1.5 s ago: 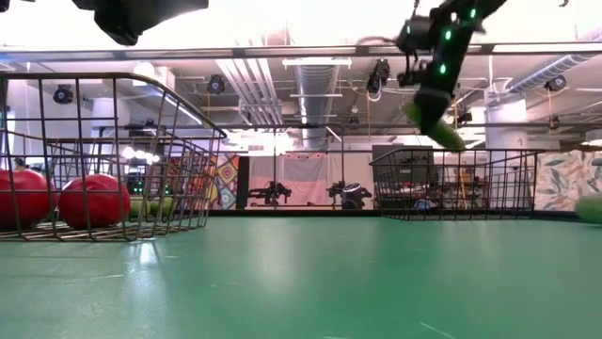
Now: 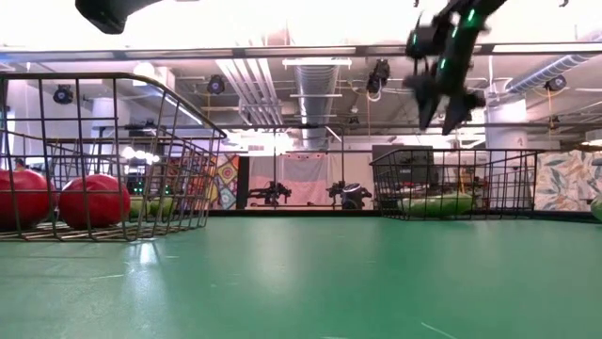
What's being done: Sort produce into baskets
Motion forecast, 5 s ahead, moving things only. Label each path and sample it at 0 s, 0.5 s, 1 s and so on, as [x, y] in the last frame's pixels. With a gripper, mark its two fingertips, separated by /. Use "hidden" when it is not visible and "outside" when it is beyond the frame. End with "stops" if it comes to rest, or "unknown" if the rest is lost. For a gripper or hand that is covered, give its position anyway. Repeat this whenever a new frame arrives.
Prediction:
green cucumber: [599, 208] [599, 208] [599, 208] [599, 208] [593, 214] [554, 201] [508, 184] [461, 166] [455, 172] [457, 182] [456, 191]
robot's right gripper: [421, 122]/[438, 127] [498, 105]/[527, 113] [562, 160]/outside [587, 192]/outside [577, 229]/outside [504, 171]/[533, 170] [434, 101]/[447, 99] [441, 161]/[450, 159] [444, 182]/[450, 179] [450, 174]/[459, 167] [435, 187]/[454, 183]

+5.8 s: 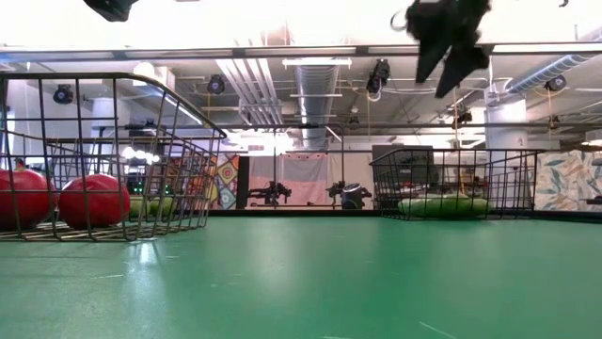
red tomato: hidden hidden hidden hidden hidden hidden [452, 122] [365, 197] [356, 198] [348, 198] [319, 200]
robot's left gripper: outside outside outside outside outside outside outside outside [265, 17]/outside [293, 53]/[311, 15] [363, 114]/[393, 89]
robot's right gripper: [420, 78]/[435, 91] outside outside outside outside outside [421, 118]/[404, 141] [376, 192]/[364, 188] [393, 180]/[372, 176] [415, 67]/[397, 82] [481, 44]/[465, 59]

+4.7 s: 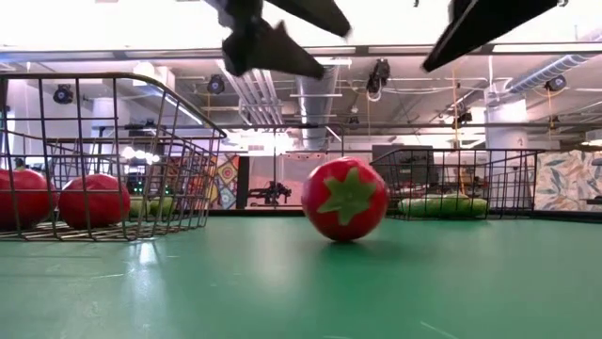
red tomato: [344, 199] [304, 201] [281, 201] [299, 200] [348, 201] [387, 201] [385, 201] [386, 201] [406, 201] [366, 138] [253, 69]
robot's left gripper: [324, 72]/[345, 34] [358, 136]/[389, 117] [310, 155]/[336, 144] [285, 161]/[310, 153] [311, 172]/[341, 165] [337, 184]/[371, 176] [350, 177]/[394, 160] [366, 194]/[415, 176] [401, 232]/[453, 229] [360, 168]/[396, 177] [262, 85]/[286, 99]
robot's right gripper: [446, 53]/[430, 66] [489, 51]/[472, 66] [491, 71]/[477, 82] [496, 70]/[483, 85] [495, 70]/[482, 84] [496, 71]/[482, 84] [496, 71]/[482, 84] [496, 70]/[482, 84] [497, 72]/[483, 86] [495, 72]/[482, 85] [490, 72]/[478, 83]

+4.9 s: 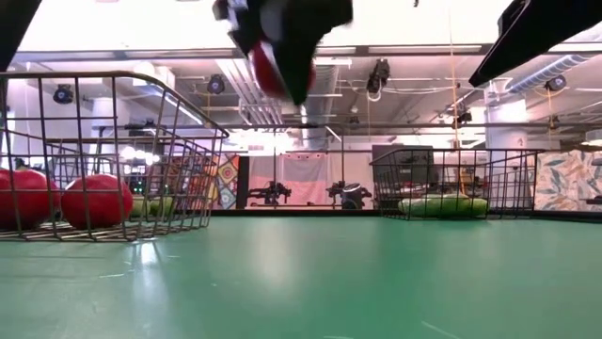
red tomato: [282, 68] [138, 72] [91, 153] [94, 157] [97, 161] [82, 173] [56, 189] [45, 196] stops
red tomato: [97, 202] [97, 202] [100, 202] [111, 202] [122, 202] stops
robot's left gripper: [274, 94]/[298, 109] [138, 98]/[161, 105] [84, 183]/[114, 181] [83, 191]/[106, 197] [96, 189]/[114, 195] [92, 187]/[111, 196] [134, 62]/[144, 54] [147, 12]/outside [151, 34]/[164, 22] [162, 26]/[176, 16] [158, 26]/[171, 26]
robot's right gripper: [489, 70]/[478, 82] [482, 72]/[473, 80] [467, 66]/[461, 77] [463, 69]/[458, 78] [462, 69]/[458, 78] [462, 69]/[458, 78] outside/[508, 32] outside outside outside outside

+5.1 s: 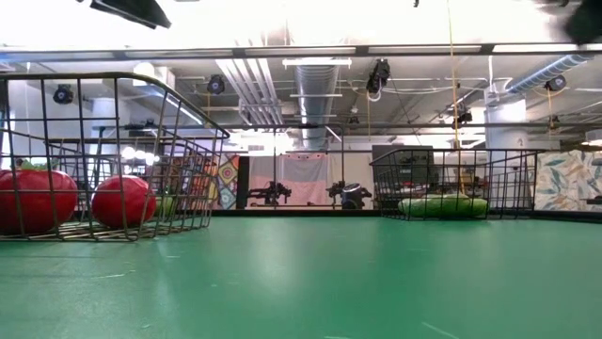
green lime: hidden [329, 117] [304, 175] [297, 208] [290, 209] [290, 209] [291, 209] [291, 209] [294, 209] [300, 185] [280, 102]
robot's left gripper: [159, 28]/[173, 28] [185, 64]/[183, 63] [216, 76]/[217, 72] [232, 98]/[236, 93] [235, 115]/[240, 108] [273, 158]/[279, 157] [291, 192]/[293, 191] [289, 211]/[294, 208] [295, 212]/[299, 210] [306, 210]/[309, 209] [285, 81]/[286, 76]
robot's right gripper: outside [316, 109]/[317, 111] [306, 167]/[309, 167] [304, 204]/[305, 202] [329, 153]/[329, 153] [375, 59]/[373, 73] [412, 88]/[405, 101] [412, 97]/[404, 108] [407, 94]/[402, 106] [407, 93]/[402, 106] [407, 44]/[404, 60]

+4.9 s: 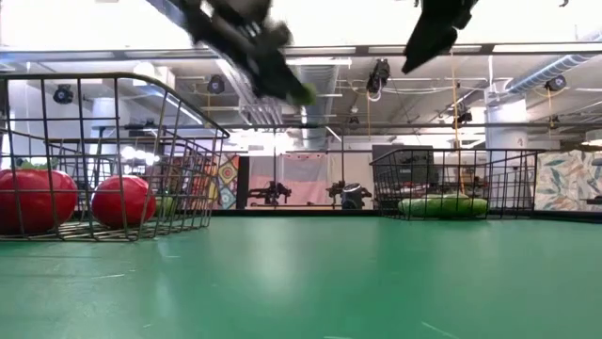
green lime: [302, 94] [194, 132] [143, 173] hidden hidden hidden hidden hidden hidden hidden hidden
robot's left gripper: [309, 108]/[312, 103] [166, 110]/[174, 110] [135, 173]/[150, 174] [151, 145]/[168, 143] [199, 24]/outside [198, 38]/[188, 18] [173, 79]/[161, 62] [157, 69]/[141, 51] [150, 72]/[149, 71] [152, 83]/[152, 83] [161, 96]/[161, 96]
robot's right gripper: [409, 51]/[406, 66] [398, 70]/[394, 83] [415, 36]/[402, 67] outside outside outside/[430, 10] [485, 27]/[473, 41] [489, 59]/[489, 59] [486, 72]/[486, 72] [485, 77]/[485, 77] [477, 96]/[477, 96]

